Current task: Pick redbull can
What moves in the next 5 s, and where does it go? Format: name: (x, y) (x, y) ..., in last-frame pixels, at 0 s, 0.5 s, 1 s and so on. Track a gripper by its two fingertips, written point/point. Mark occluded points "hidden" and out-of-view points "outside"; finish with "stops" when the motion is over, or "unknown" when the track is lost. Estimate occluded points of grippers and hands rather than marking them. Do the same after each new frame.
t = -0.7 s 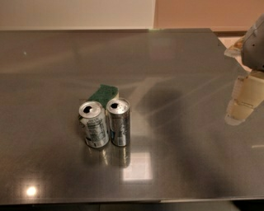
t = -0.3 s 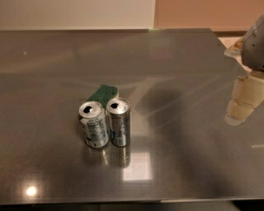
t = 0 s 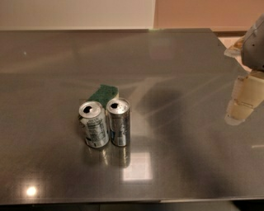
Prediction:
robot gripper: (226, 53)/(231, 123) (205, 54)/(210, 121) (189, 56)/(193, 120) (175, 57)/(179, 119) (162, 58)/(165, 118) (152, 56)/(156, 115) (142, 54)/(147, 111) (134, 56)/(140, 112) (129, 67)/(136, 122) (123, 78)/(131, 129) (117, 89)/(123, 127)

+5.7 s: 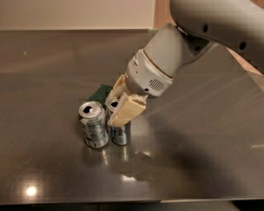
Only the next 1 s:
slim silver and blue Red Bull can: (120, 121) (124, 113) (129, 98)
robot gripper: (108, 105)/(112, 124) (111, 96)/(115, 115) (116, 80)/(120, 99)

